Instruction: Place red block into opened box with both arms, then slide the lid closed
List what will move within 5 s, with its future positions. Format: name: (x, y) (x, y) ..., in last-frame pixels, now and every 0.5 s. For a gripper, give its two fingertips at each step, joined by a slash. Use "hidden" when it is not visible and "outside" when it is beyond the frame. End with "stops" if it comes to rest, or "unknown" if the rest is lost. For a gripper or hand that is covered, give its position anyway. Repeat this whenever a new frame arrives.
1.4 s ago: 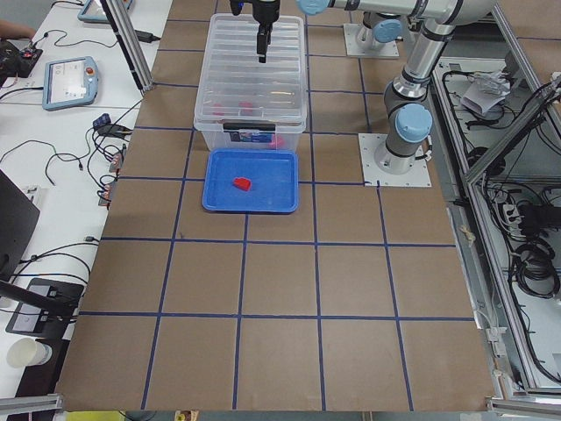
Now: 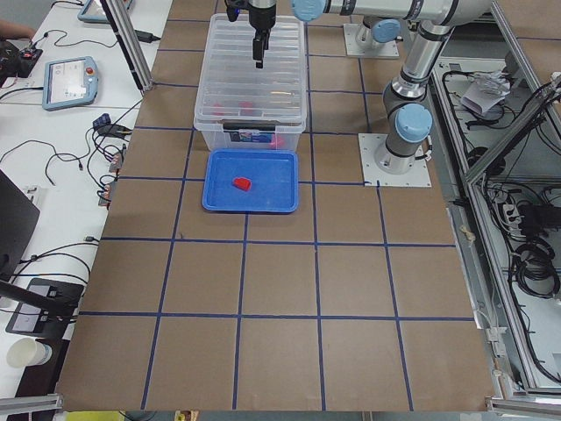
red block: (242, 183) (242, 183) (242, 183) (242, 183) (242, 183) (242, 183) (238, 179) (234, 172) (232, 138) (231, 104) (236, 104)
clear plastic lid: (253, 68) (253, 67) (253, 66) (254, 60) (254, 47) (255, 34) (255, 30) stops
robot's left gripper: (260, 69)/(265, 52) (251, 89)/(258, 71) (235, 135)/(247, 115) (227, 175)/(241, 155) (231, 190)/(244, 171) (239, 194)/(251, 175) (244, 189)/(250, 179) (236, 177)/(240, 170) (223, 123)/(228, 116) (231, 95)/(235, 88) (239, 107)/(242, 101)
robot's right gripper: (258, 8)/outside (256, 20)/(255, 9) (254, 23)/(253, 11) (254, 17)/(253, 5) (254, 9)/outside (254, 2)/outside outside outside outside outside outside

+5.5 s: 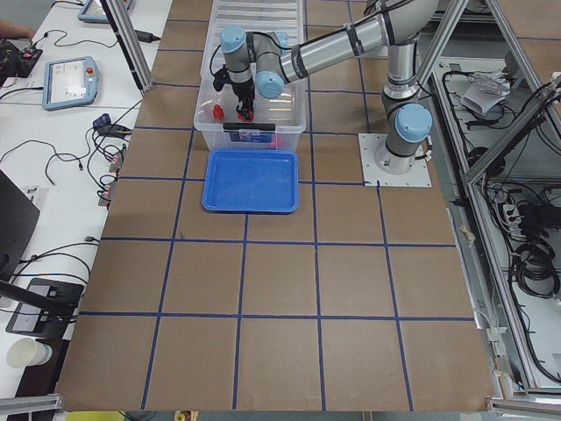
clear plastic lid: (255, 27) (255, 27) (255, 27) (255, 27) (255, 27) (255, 27) (255, 27) (255, 31) (254, 41) (253, 51) (252, 59)
robot's left gripper: (249, 120)/(251, 114) (252, 125)/(254, 119) (246, 123)/(249, 108) (239, 93)/(244, 75) (246, 55)/(253, 39) (247, 66)/(253, 49) (250, 71)/(253, 53) (250, 70)/(254, 53) stops
robot's right gripper: outside outside outside outside outside outside outside outside outside (263, 8)/outside (263, 15)/(262, 5)

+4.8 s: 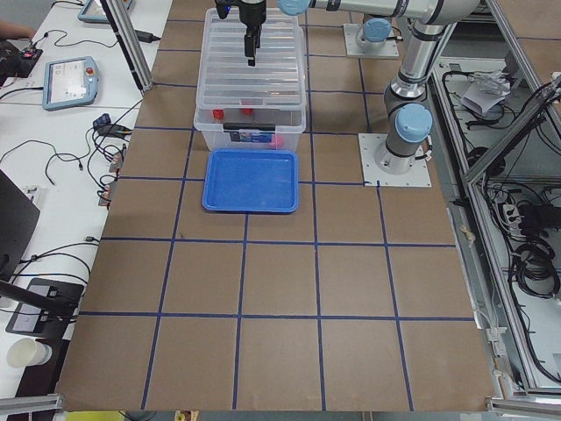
clear plastic lid: (252, 57) (252, 62) (253, 65) stops
robot's right gripper: (262, 14)/(262, 3) (263, 17)/(261, 6) (264, 17)/(262, 6) (264, 13)/(262, 2) outside outside outside stops

